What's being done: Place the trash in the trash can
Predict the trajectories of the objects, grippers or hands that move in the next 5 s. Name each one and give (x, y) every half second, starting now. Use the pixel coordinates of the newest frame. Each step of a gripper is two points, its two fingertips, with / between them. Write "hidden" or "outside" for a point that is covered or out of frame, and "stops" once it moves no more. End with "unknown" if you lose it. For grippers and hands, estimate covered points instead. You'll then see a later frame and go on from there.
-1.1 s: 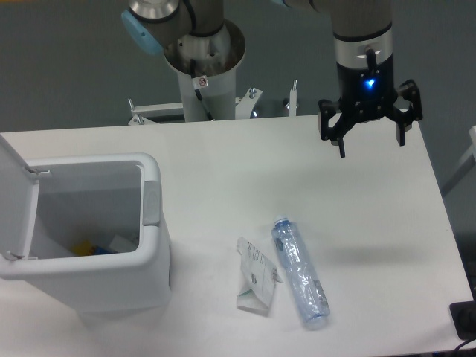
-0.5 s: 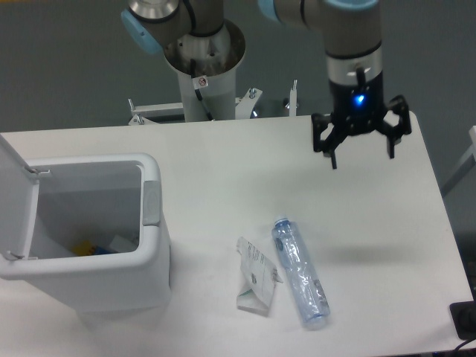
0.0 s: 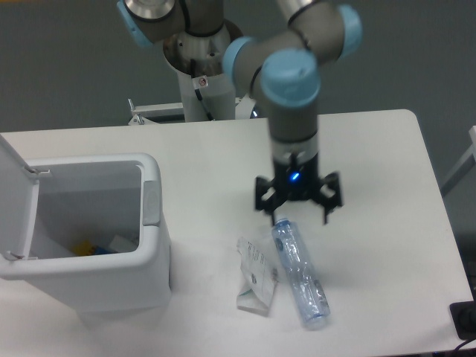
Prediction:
white plastic wrapper: (257, 277) (257, 277) (257, 277) (249, 270) (240, 263) (230, 255) (120, 233) (108, 240) (113, 243) stops
gripper: (326, 218)/(278, 220) (283, 256)/(239, 256) (261, 273)/(228, 271) (249, 277)/(249, 277) (263, 302)/(263, 302) (257, 261)/(257, 261) (104, 195)/(104, 195) (114, 177)/(45, 163) (255, 192)/(197, 194) (362, 259)/(315, 267) (342, 282)/(299, 286)

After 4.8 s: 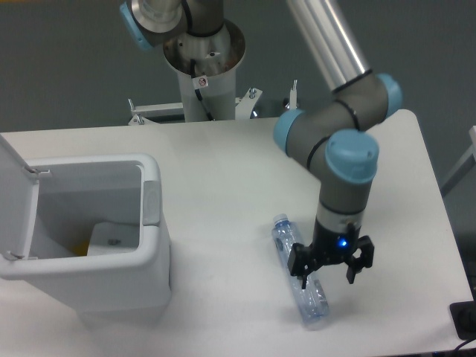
clear plastic bottle: (300, 272) (300, 272) (300, 272) (304, 272) (309, 269) (320, 279) (254, 256) (102, 223) (84, 223) (110, 232) (130, 239)
gripper: (353, 279)/(309, 285) (333, 288)/(291, 292) (330, 288)/(290, 292) (325, 288)/(294, 291) (322, 289)/(298, 291) (338, 296)/(311, 300) (300, 277)/(261, 279) (130, 241)/(89, 230) (72, 239)/(39, 225) (102, 232)/(43, 208) (285, 216)/(217, 215)

